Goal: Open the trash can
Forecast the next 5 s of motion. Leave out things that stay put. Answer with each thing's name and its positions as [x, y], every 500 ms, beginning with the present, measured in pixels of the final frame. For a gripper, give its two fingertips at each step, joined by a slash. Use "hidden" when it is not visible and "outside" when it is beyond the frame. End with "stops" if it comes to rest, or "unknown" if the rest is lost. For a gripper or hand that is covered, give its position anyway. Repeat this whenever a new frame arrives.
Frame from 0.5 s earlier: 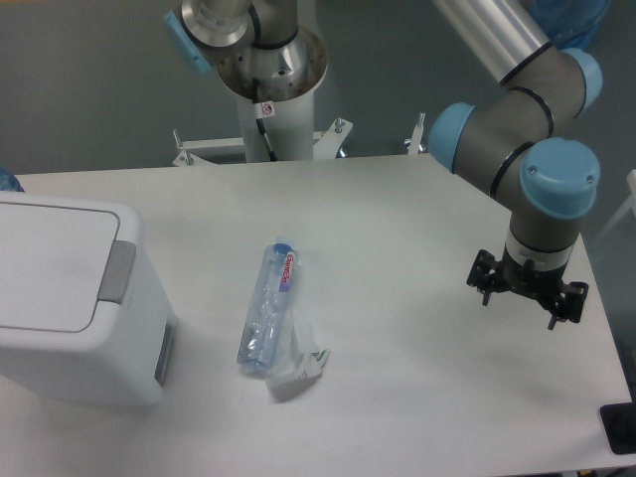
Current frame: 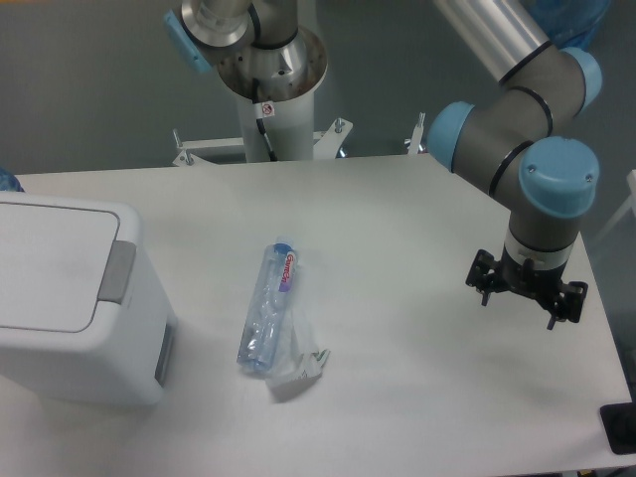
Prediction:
gripper: [549, 323]/[488, 301] [513, 328]/[449, 312] [411, 319]/[342, 308] [339, 317]/[260, 304] [226, 288]/[145, 266] [197, 295]/[120, 273] [193, 299]/[117, 278] [190, 301]/[116, 280] [196, 304]/[123, 285] [207, 303]/[130, 285] [337, 323]/[260, 315]

